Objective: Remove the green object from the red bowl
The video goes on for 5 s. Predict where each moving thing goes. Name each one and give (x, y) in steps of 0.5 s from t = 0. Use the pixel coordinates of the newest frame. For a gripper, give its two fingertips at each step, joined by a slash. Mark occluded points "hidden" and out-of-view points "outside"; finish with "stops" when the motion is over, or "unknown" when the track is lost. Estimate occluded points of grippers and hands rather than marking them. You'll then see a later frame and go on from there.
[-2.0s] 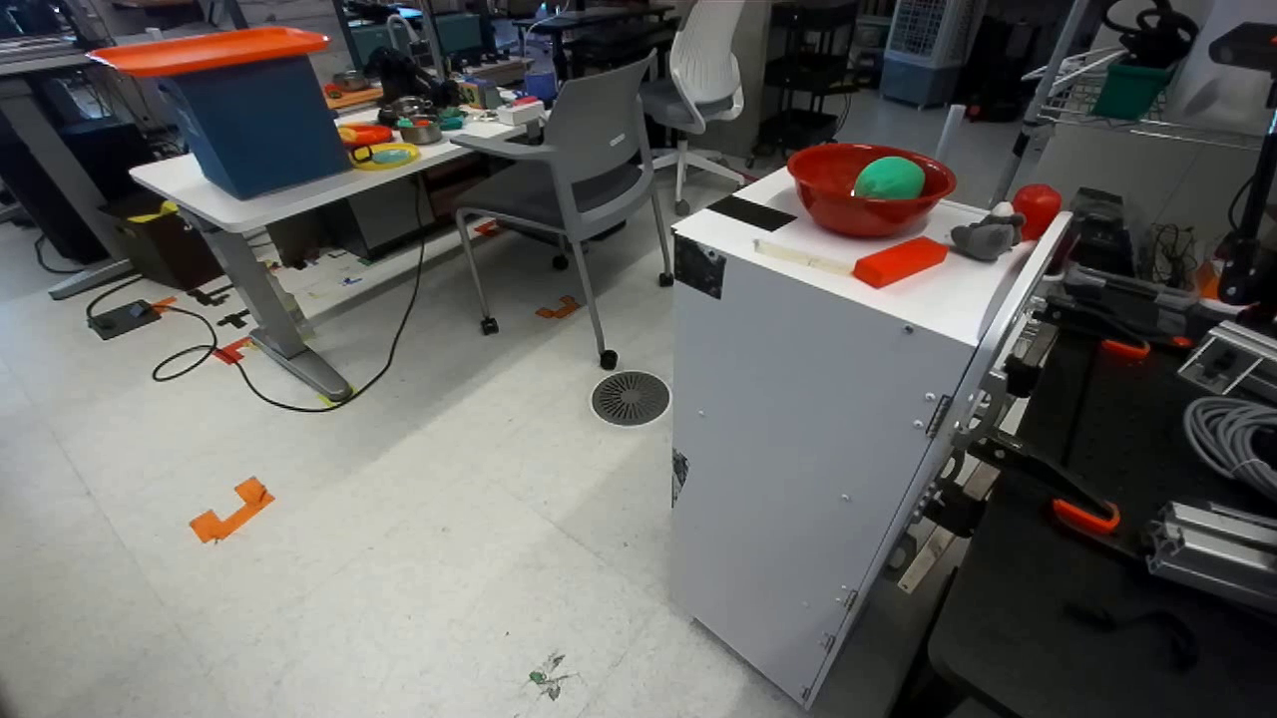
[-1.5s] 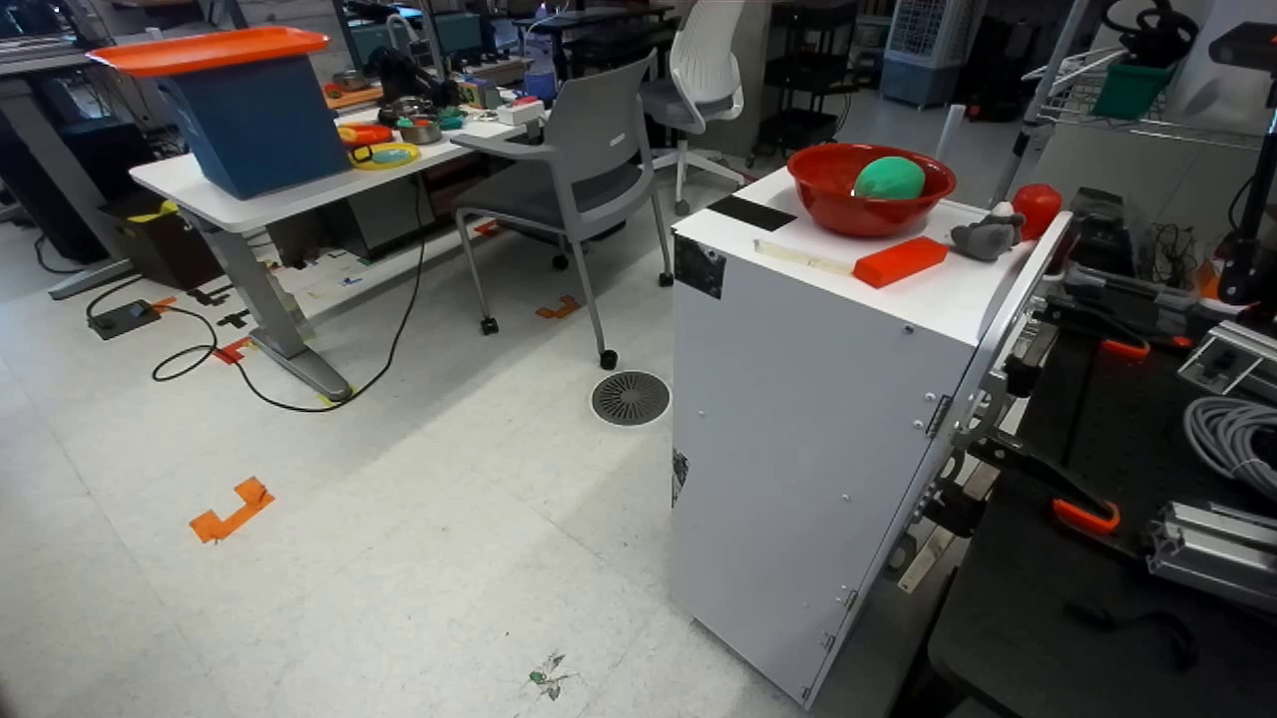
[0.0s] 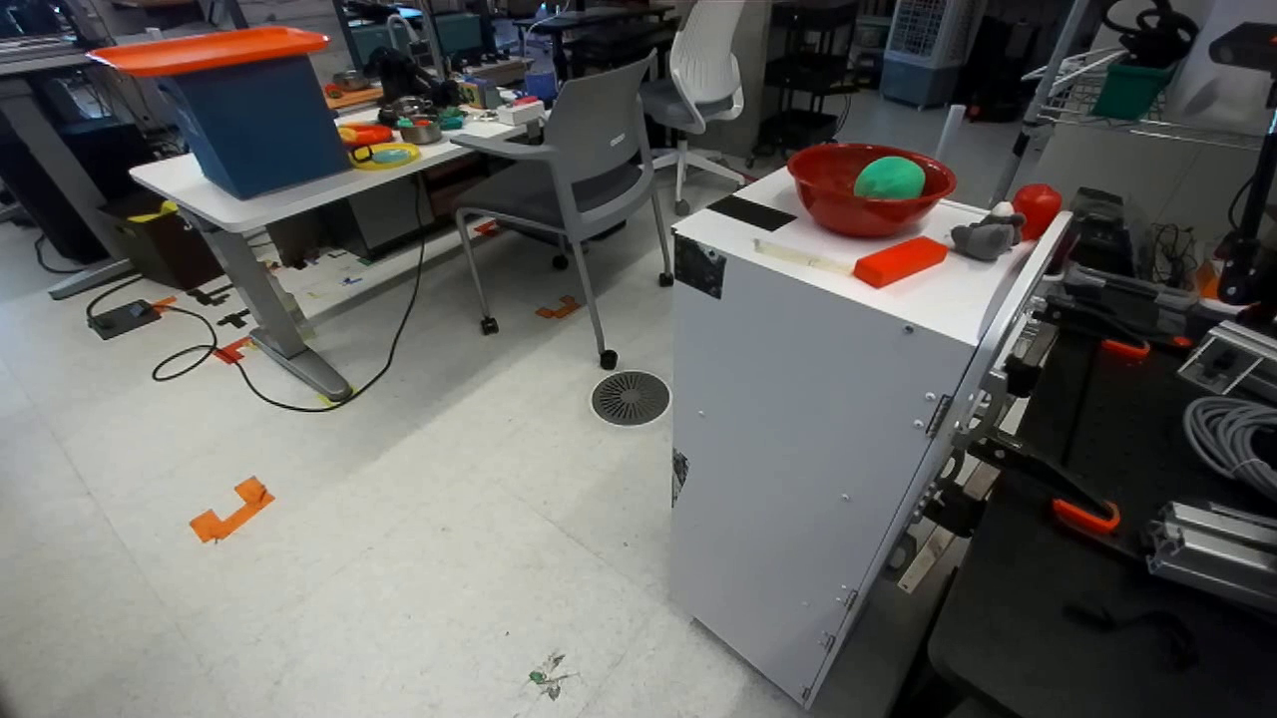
green ball: (888, 185) (888, 185) (888, 185) (888, 185) (888, 185) (888, 185) (887, 185) (887, 185) (886, 185) (902, 132) (929, 69)
black robot gripper: outside outside (942, 46)/(997, 41) (918, 74)/(966, 66) (897, 105)/(942, 91) (875, 142)/(917, 118) (874, 163)/(903, 135) (884, 174)/(897, 147) (893, 185)/(890, 158) (914, 134)/(905, 112) (943, 70)/(933, 53)

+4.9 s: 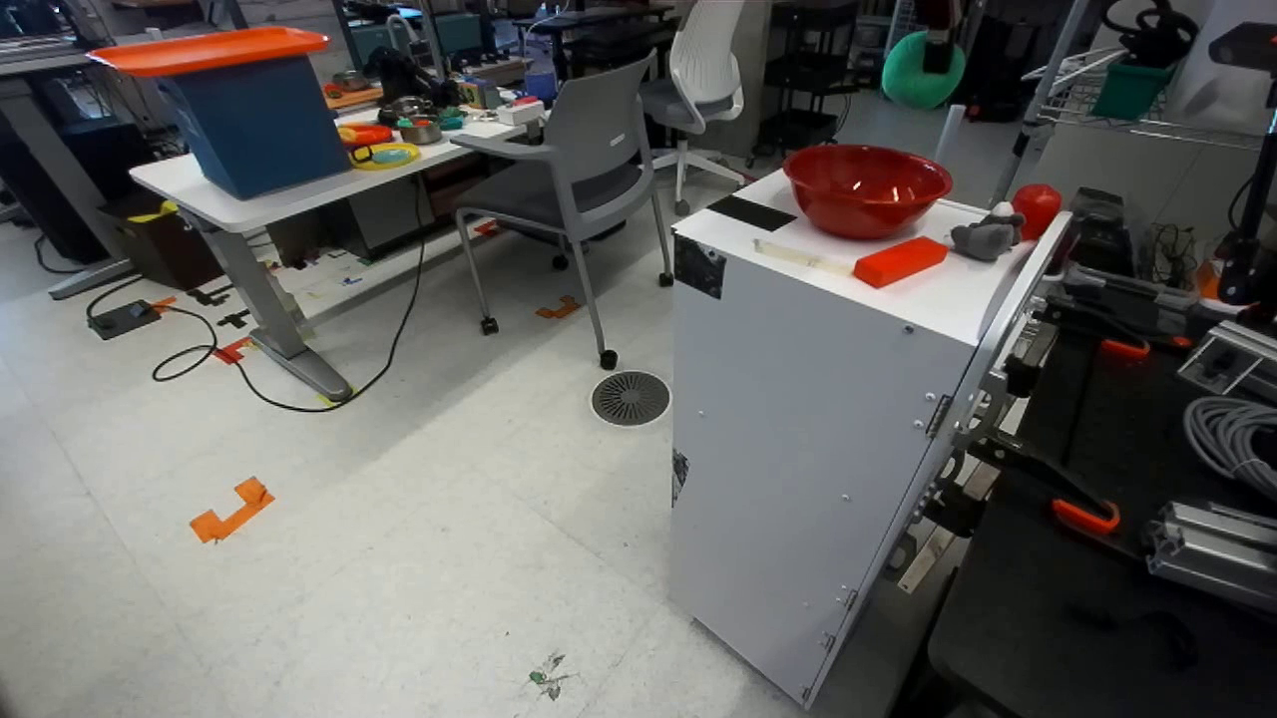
green ball: (922, 70) (978, 60) (1035, 51) (1086, 43) (1067, 62) (1025, 45) (982, 38) (960, 69) (928, 170) hidden hidden
black robot gripper: (936, 72)/(926, 54) (989, 61)/(980, 46) (1043, 50)/(1035, 38) (1092, 41)/(1084, 31) (1073, 60)/(1067, 48) (1029, 47)/(1027, 34) (990, 38)/(982, 28) (979, 47)/(969, 36) (1002, 49)/(959, 43) (1006, 47)/(957, 40) (1011, 44)/(954, 36)

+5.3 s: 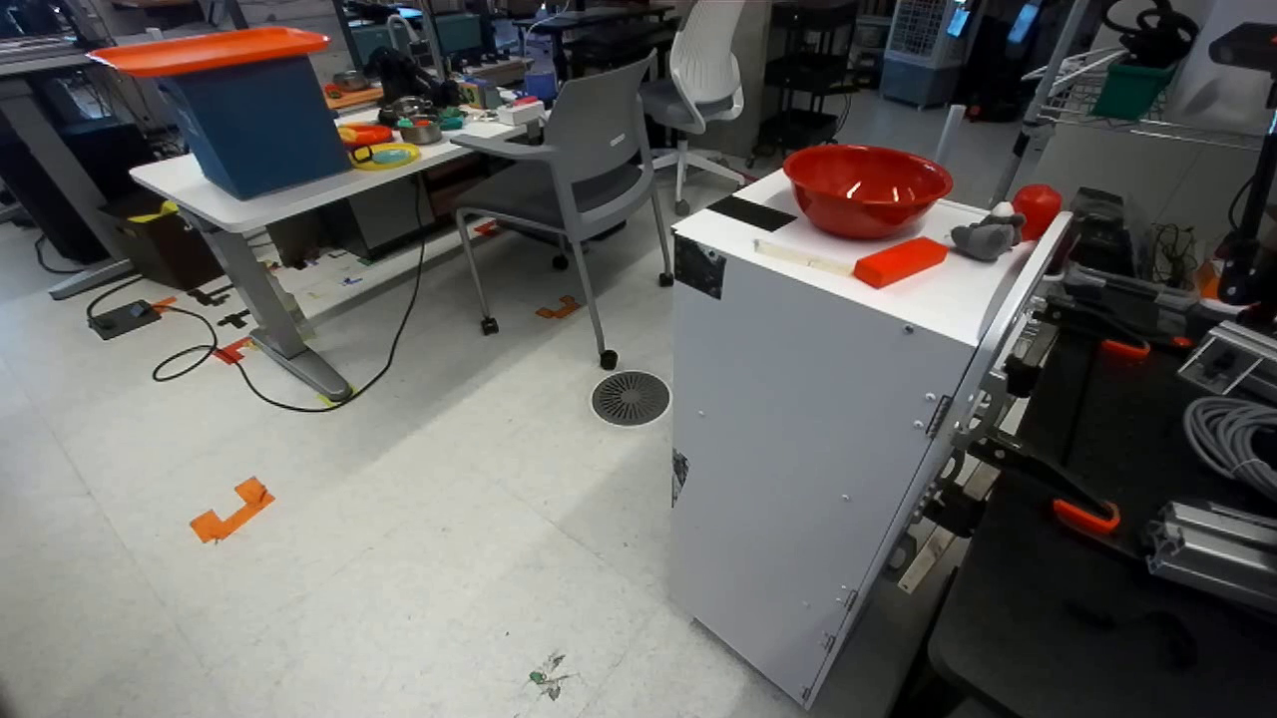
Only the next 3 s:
black robot gripper: (1014, 42)/(952, 34) (1012, 35)/(952, 27) (1018, 28)/(958, 20) (1029, 17)/(969, 10) (1036, 10)/(976, 4) outside outside

